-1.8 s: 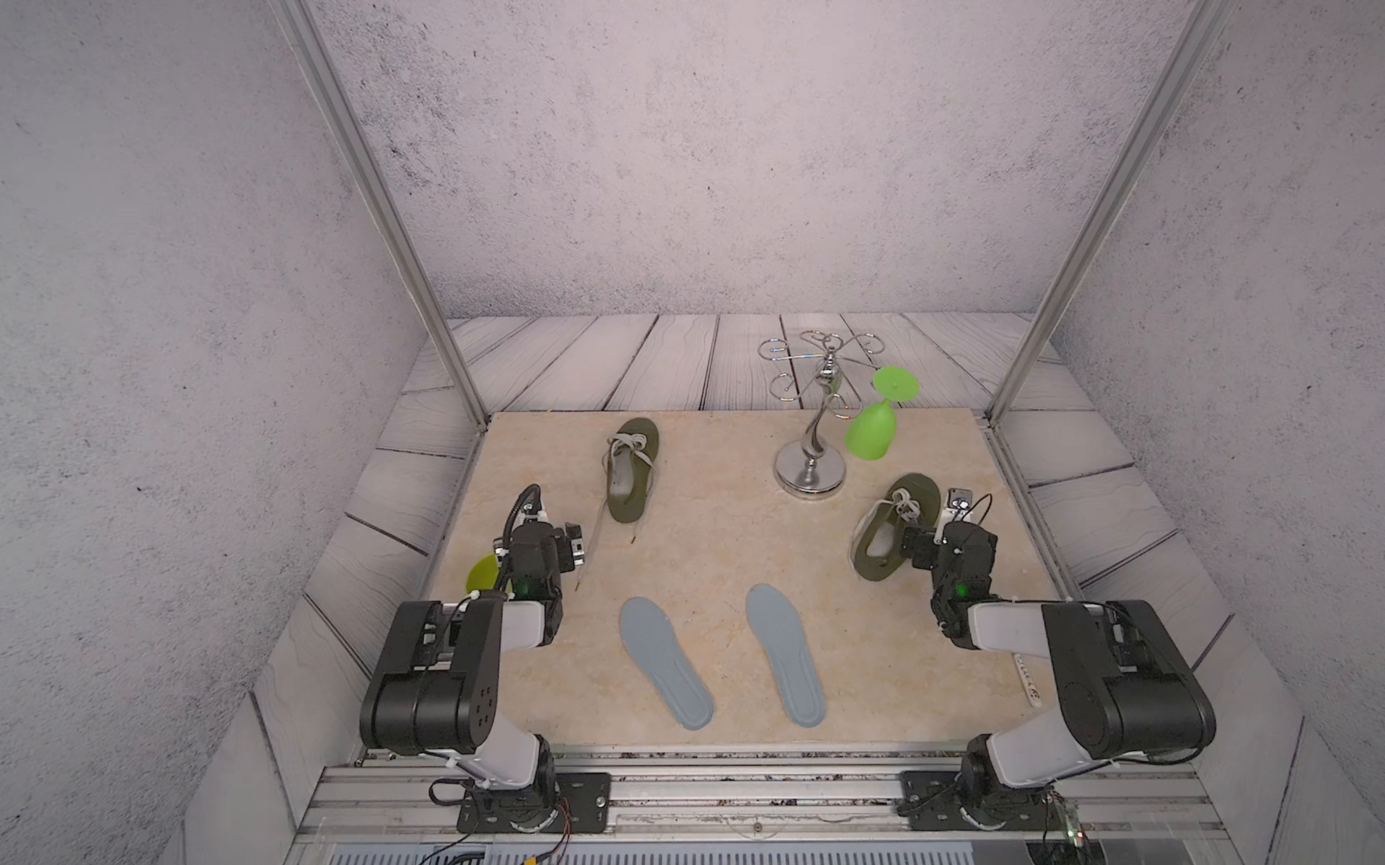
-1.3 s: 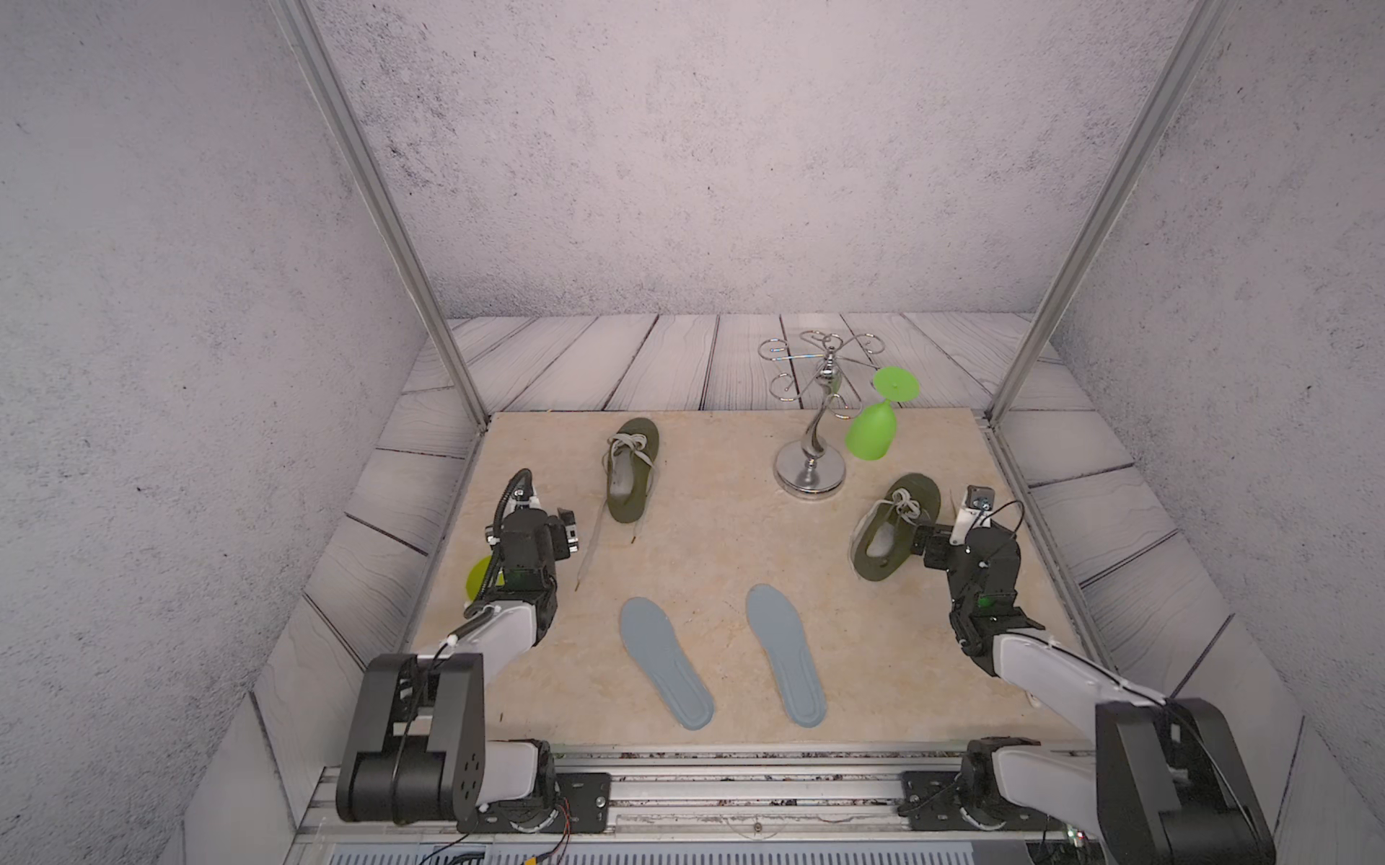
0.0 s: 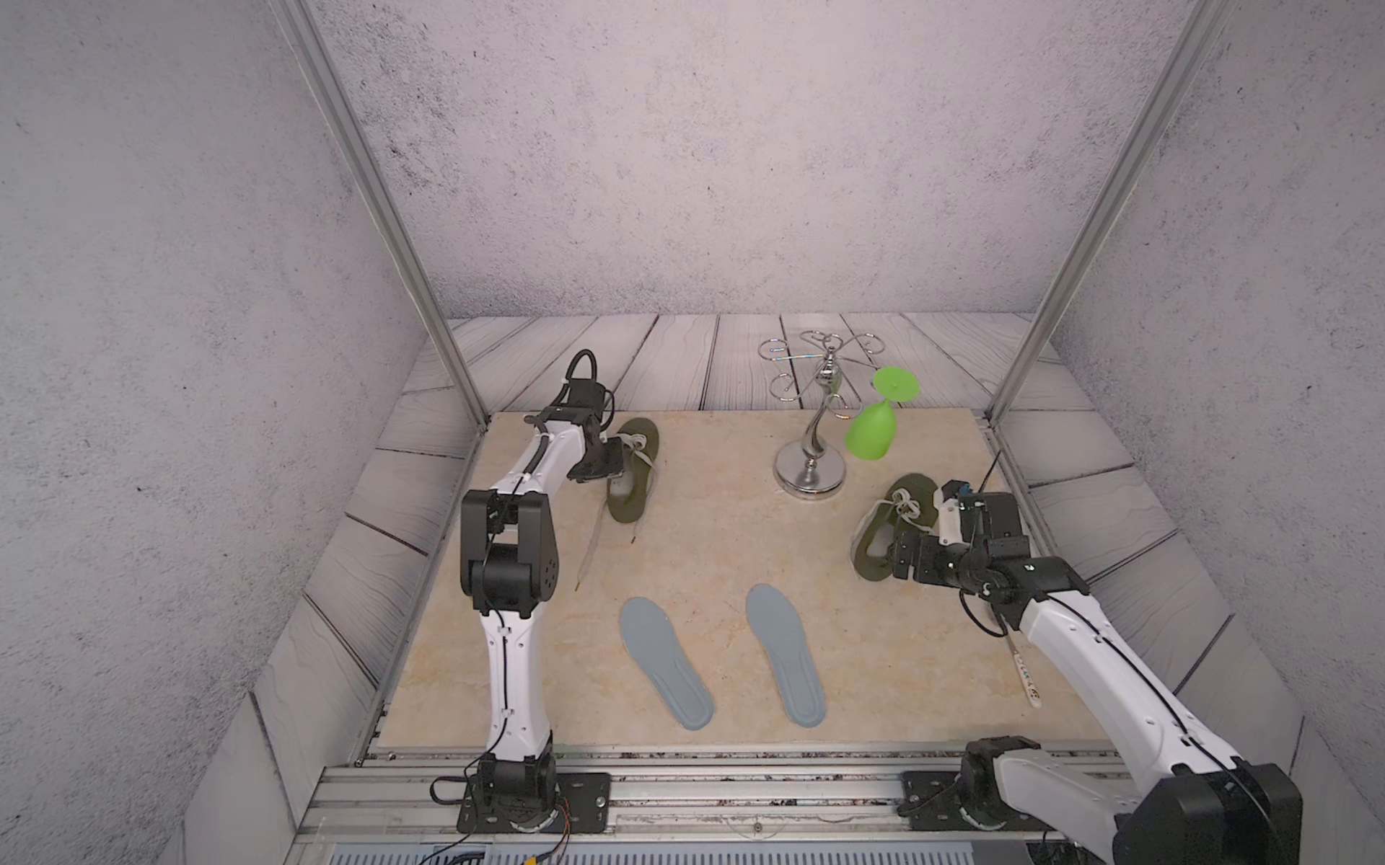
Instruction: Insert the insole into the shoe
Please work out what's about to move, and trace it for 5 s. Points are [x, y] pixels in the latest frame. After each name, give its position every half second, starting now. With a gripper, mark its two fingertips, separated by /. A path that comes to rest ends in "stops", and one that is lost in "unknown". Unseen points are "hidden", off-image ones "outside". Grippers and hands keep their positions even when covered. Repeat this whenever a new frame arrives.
olive green shoe: [632, 469] [636, 471] [662, 497] [677, 521] stops
blue-gray insole: [667, 662] [667, 662] [667, 662] [667, 662] [667, 662] [667, 662] [668, 662] [670, 662] [671, 655] [674, 623] [681, 588]
robot's left gripper: [598, 475]/[616, 472] [614, 480]/[615, 480] [647, 509]/[648, 508] [661, 541]/[676, 537] [630, 533]/[654, 527] [618, 638]/[638, 628] [627, 663]/[641, 653] [632, 667]/[643, 658] [641, 661]/[641, 661] [645, 625]/[646, 625] [653, 594]/[653, 593]
robot's right gripper: [891, 551]/[946, 560] [886, 549]/[941, 556] [879, 547]/[933, 551] [873, 560]/[927, 560] [835, 577]/[888, 567] [780, 594]/[831, 578] [746, 594]/[796, 577] [749, 592]/[799, 574] [751, 591]/[801, 572] [734, 610]/[779, 580] [708, 605]/[746, 562]

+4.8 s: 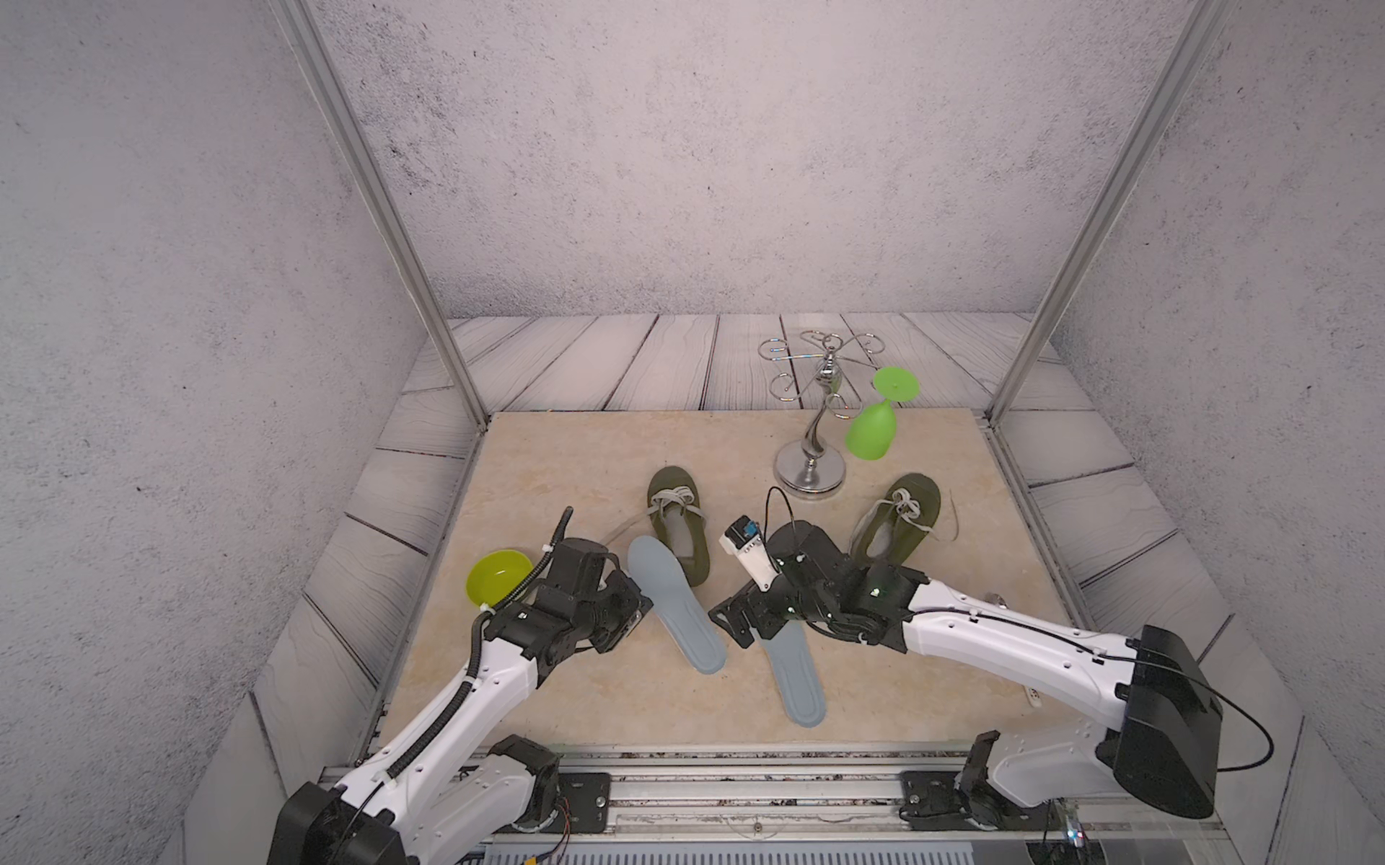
blue-gray insole: [675, 603] [687, 567] [692, 538] [690, 530] [691, 533] [692, 535] [692, 537] [692, 538] [702, 537] [747, 532] [792, 527]
robot's left gripper: [648, 604]/[648, 603] [661, 574]/[661, 573] [666, 550]/[666, 550] [665, 541]/[665, 540] [665, 542]/[665, 541] [666, 544]/[666, 543] [665, 547]/[665, 546] [665, 549]/[665, 548] [662, 554]/[664, 535] [628, 531]/[642, 513] [597, 524]/[629, 518]
robot's right gripper: [712, 613]/[753, 576] [691, 577]/[726, 526] [697, 553]/[731, 509] [701, 580]/[732, 537] [693, 559]/[723, 513] [692, 569]/[721, 522] [695, 568]/[722, 524] [696, 569]/[721, 527] [703, 563]/[720, 535] [744, 571]/[762, 549] [798, 552]/[822, 534]

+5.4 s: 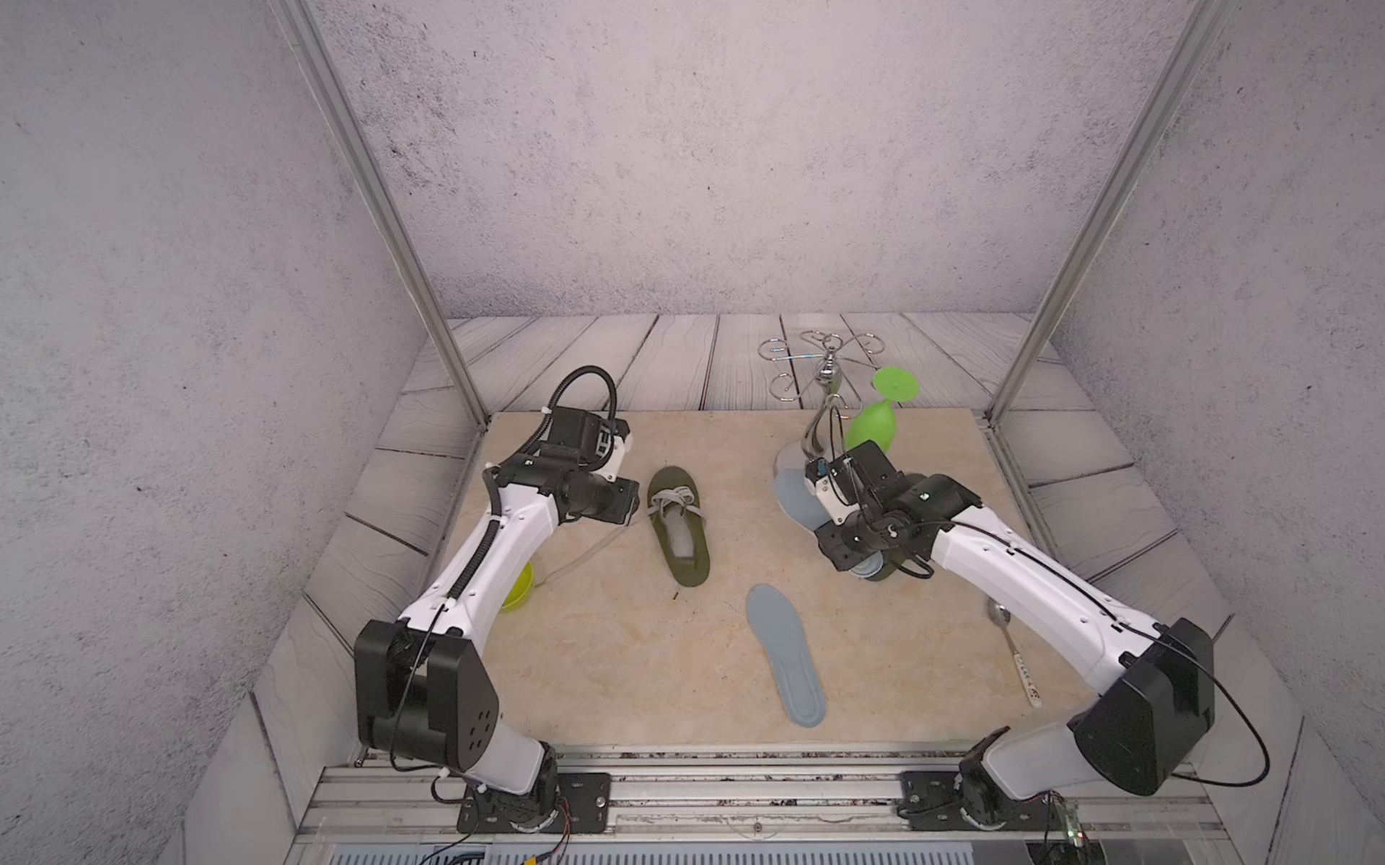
olive green shoe: [679, 525] [679, 525] [679, 525] [679, 525] [680, 525] [685, 520] [693, 536] [682, 561] [666, 587] [659, 607] [687, 602]
blue-gray insole: [829, 523] [832, 518] [834, 513] [835, 508] [835, 504] [835, 504] [835, 523] [834, 528] [832, 528] [827, 534] [809, 567]
robot's left gripper: [608, 498]/[637, 505] [651, 497]/[665, 508] [668, 505]/[676, 516] [671, 500]/[678, 512] [672, 503]/[679, 517] [674, 498]/[674, 499] [682, 501]/[683, 502] [666, 529]/[667, 529] [642, 569]/[643, 570] [658, 583]/[659, 584] [693, 579]/[694, 579]
robot's right gripper: [823, 548]/[848, 533] [828, 544]/[853, 530] [832, 541]/[857, 527] [832, 536]/[857, 523] [833, 534]/[858, 520] [833, 533]/[857, 519] [833, 550]/[855, 536] [836, 555]/[858, 540] [834, 551]/[856, 538] [825, 559]/[844, 545] [803, 600]/[820, 580]

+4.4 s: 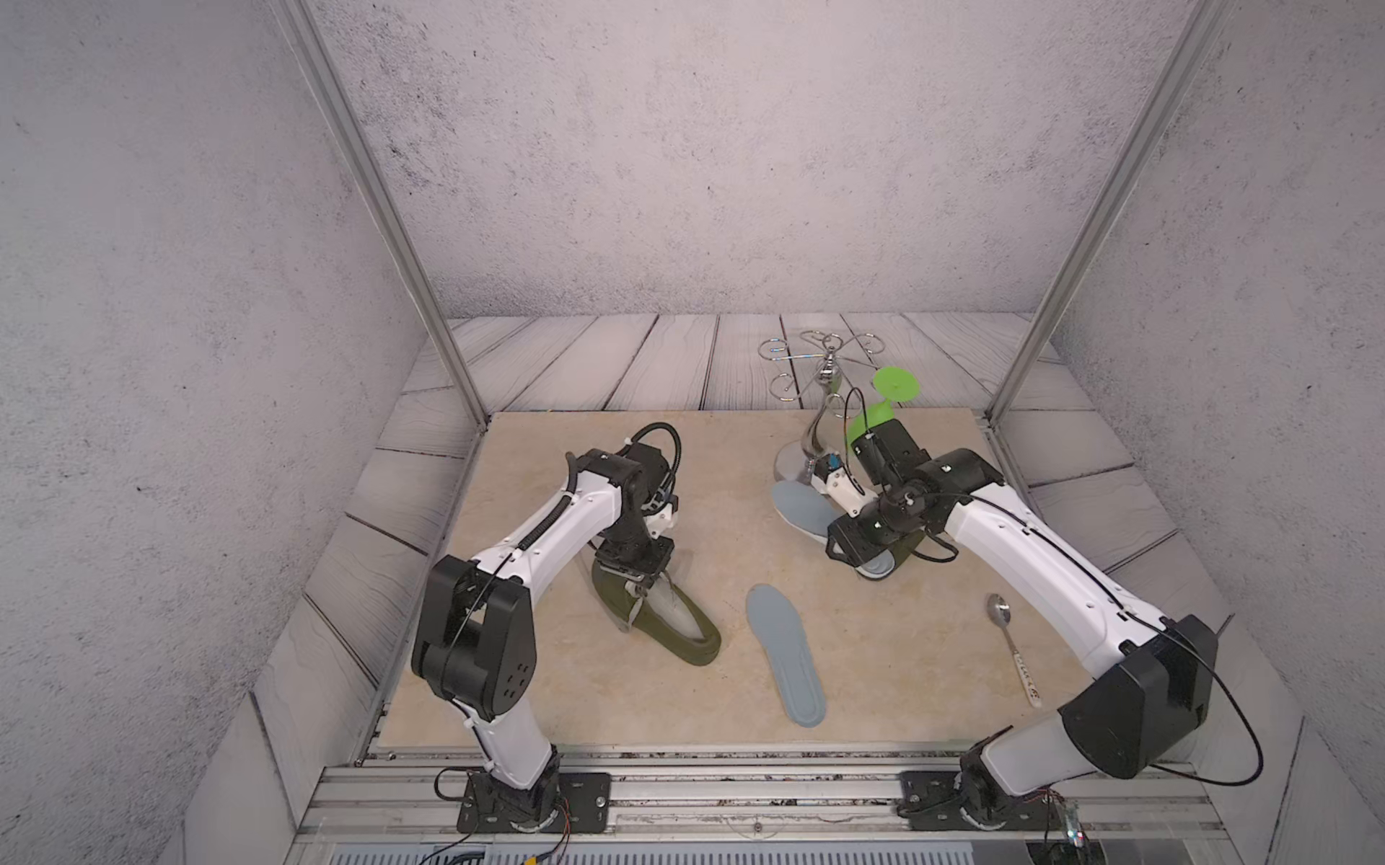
olive green shoe: [654, 608] [681, 603] [709, 598] [714, 599] [704, 601] [701, 599] [699, 583] [696, 581] [697, 570] [696, 562] [693, 550]
blue-gray insole: [831, 528] [812, 560] [794, 593] [778, 615] [771, 610] [763, 601] [765, 587] [759, 577] [757, 568] [754, 560] [747, 549]
robot's left gripper: [649, 585]/[650, 585] [687, 580]/[688, 580] [705, 573]/[706, 573] [703, 577]/[704, 576] [698, 580]/[699, 580] [696, 580]/[696, 581] [703, 567]/[704, 567] [700, 570]/[700, 570] [700, 555]/[701, 555] [695, 551]/[696, 551] [697, 538]/[697, 539]
robot's right gripper: [829, 554]/[849, 541] [807, 592]/[824, 573] [802, 622]/[817, 602] [790, 645]/[803, 626] [781, 638]/[795, 624] [770, 631]/[783, 621] [778, 611]/[786, 603] [773, 598]/[779, 590] [772, 589]/[776, 582] [776, 577]/[778, 570] [762, 566]/[763, 560]

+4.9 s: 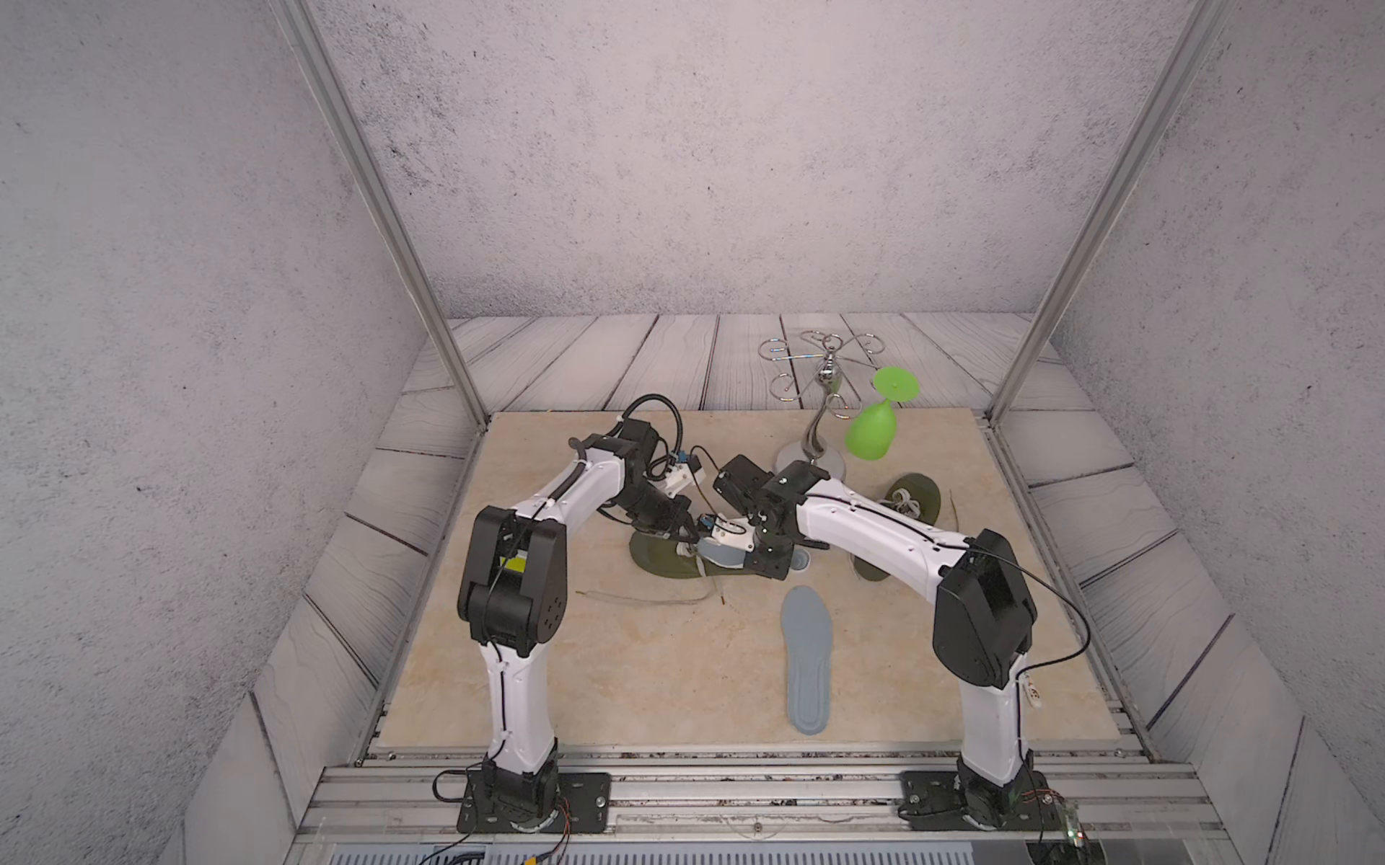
olive green shoe: [695, 551] [686, 546] [680, 543] [679, 543] [679, 543] [679, 541] [673, 534] [669, 523] [697, 528] stops
blue-gray insole: [749, 551] [740, 537] [734, 536] [734, 536] [732, 538] [731, 538] [725, 531] [719, 519] [721, 536] [734, 543] [736, 536]
robot's left gripper: [697, 541]/[698, 541] [692, 534]/[693, 534] [660, 506]/[672, 506] [621, 554]/[641, 546] [620, 555]/[640, 547] [608, 563]/[629, 556] [623, 525]/[642, 519] [634, 514]/[652, 509] [669, 507]/[686, 501] [667, 517]/[684, 511] [632, 507]/[650, 500]
robot's right gripper: [765, 565]/[766, 559] [754, 548]/[755, 541] [749, 551]/[750, 545] [748, 551]/[750, 546] [745, 551]/[746, 545] [745, 553]/[747, 548] [742, 547]/[743, 541] [732, 531]/[733, 526] [729, 556]/[731, 552] [749, 558]/[751, 554] [755, 553]/[757, 548]

